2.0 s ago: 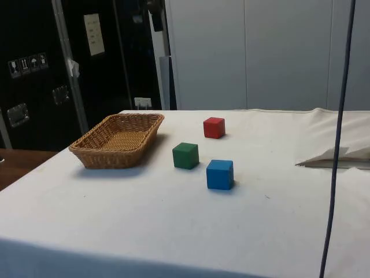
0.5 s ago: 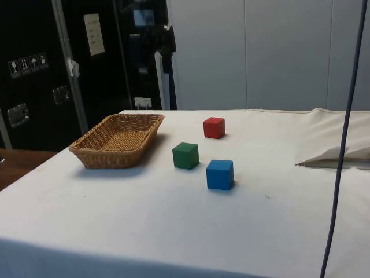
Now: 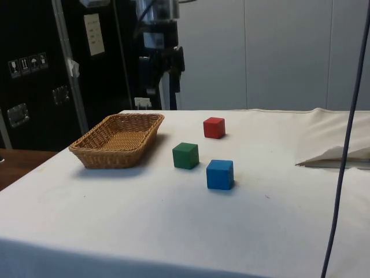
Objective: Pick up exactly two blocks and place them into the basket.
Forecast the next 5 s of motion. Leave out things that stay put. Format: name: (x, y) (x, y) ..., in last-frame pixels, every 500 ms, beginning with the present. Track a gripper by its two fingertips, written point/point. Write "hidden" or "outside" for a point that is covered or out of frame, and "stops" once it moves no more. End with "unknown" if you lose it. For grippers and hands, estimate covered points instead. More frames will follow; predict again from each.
black two-finger gripper: (152, 102)/(175, 90) (164, 119)/(183, 107) (172, 140)/(190, 124) (174, 149)/(192, 132) (176, 158)/(194, 140) (178, 165)/(194, 148) (179, 167)/(190, 153) (178, 167)/(188, 154) (178, 167)/(188, 154) (177, 167)/(189, 153) (175, 168)/(191, 150)

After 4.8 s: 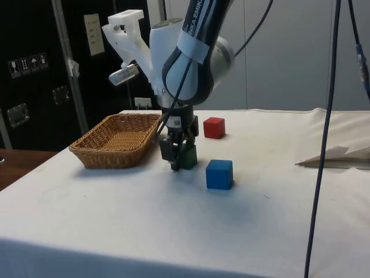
green cube: (184, 156) (184, 156) (184, 156) (184, 156) (180, 147) (178, 135) (176, 120) (165, 104) (148, 101) (132, 103) (120, 114)
black two-finger gripper: (176, 168)/(190, 151) (173, 167)/(191, 148) (176, 163)/(190, 147) (178, 159)/(188, 147) (175, 150)/(185, 138) (173, 137)/(184, 126) (170, 123)/(182, 112) (159, 105)/(172, 95) (142, 103)/(154, 92) (125, 105)/(138, 95) (113, 117)/(126, 106)

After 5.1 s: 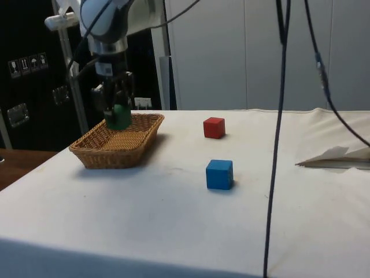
green cube: (118, 117) (117, 129) (117, 139) stops
black two-finger gripper: (112, 120)/(124, 109) (110, 132)/(123, 120) (106, 139)/(125, 126) (104, 138)/(126, 123) (104, 129)/(127, 115) (107, 123)/(130, 110) (110, 126)/(133, 112) (112, 129)/(135, 115) (118, 134)/(140, 120) (131, 141)/(152, 127) (144, 145)/(163, 131)

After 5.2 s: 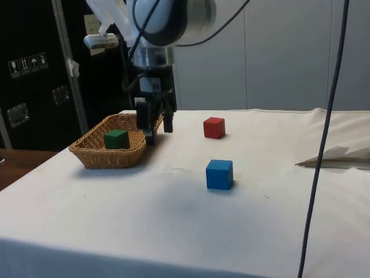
blue cube: (220, 174) (220, 174) (220, 174) (220, 174) (220, 174) (220, 174) (220, 174) (220, 174) (220, 173) (214, 170) (206, 167)
black two-finger gripper: (150, 143)/(168, 130) (168, 146)/(182, 132) (184, 150)/(195, 136) (201, 155)/(209, 140) (214, 159)/(221, 144) (217, 166)/(224, 151) (219, 173)/(226, 157) (221, 180)/(227, 164) (223, 181)/(225, 166) (215, 178)/(219, 163) (207, 175)/(212, 160)

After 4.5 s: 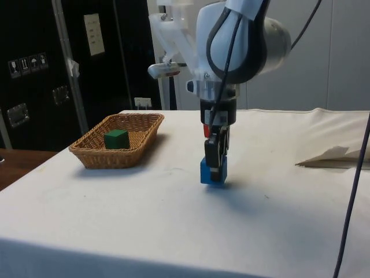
blue cube: (214, 170) (206, 167) (199, 162) (191, 151) (184, 139) (180, 131) (178, 125) (174, 118) (162, 107) (153, 100) (147, 97)
black two-finger gripper: (215, 178)/(219, 163) (207, 175)/(212, 160) (200, 170)/(204, 156) (192, 158)/(198, 144) (184, 146)/(191, 133) (180, 138)/(187, 125) (177, 132)/(184, 120) (173, 125)/(180, 113) (161, 114)/(169, 103) (151, 105)/(160, 95) (145, 103)/(154, 92)

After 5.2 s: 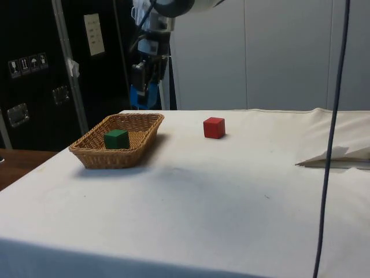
blue cube: (143, 96) (141, 98) (134, 99) (131, 102) (135, 109) (134, 116) (136, 123) (138, 130) stops
black two-finger gripper: (141, 102)/(151, 92) (138, 104)/(148, 94) (131, 104)/(142, 94) (129, 108)/(139, 98) (132, 115)/(142, 104) (132, 122)/(142, 111) (129, 121)/(144, 109) (126, 120)/(147, 108) (123, 108)/(143, 99) (114, 103)/(136, 94) (107, 98)/(130, 90)

